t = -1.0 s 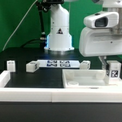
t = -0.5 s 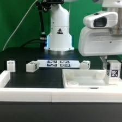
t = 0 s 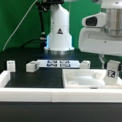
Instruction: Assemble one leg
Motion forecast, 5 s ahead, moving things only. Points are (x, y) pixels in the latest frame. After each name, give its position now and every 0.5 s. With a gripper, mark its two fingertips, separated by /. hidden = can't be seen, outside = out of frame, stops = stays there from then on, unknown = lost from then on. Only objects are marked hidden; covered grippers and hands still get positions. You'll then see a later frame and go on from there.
gripper: (108, 69)/(118, 71) (109, 68)/(117, 71) (107, 67)/(120, 73) (106, 67)/outside (106, 69)/outside (104, 70)/outside (110, 70)/(120, 70) (108, 70)/(119, 71) (107, 70)/(117, 72) (108, 69)/(114, 73) (108, 69)/(115, 74)

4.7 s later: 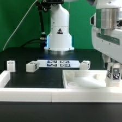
gripper: (108, 69)/(114, 73) (106, 68)/(118, 74) (105, 69)/outside (106, 71)/outside (106, 71)/outside (110, 71)/(120, 71) (109, 71)/(119, 72) (109, 70)/(116, 72) (111, 70)/(114, 73) (112, 69)/(114, 74) (107, 69)/(119, 75)

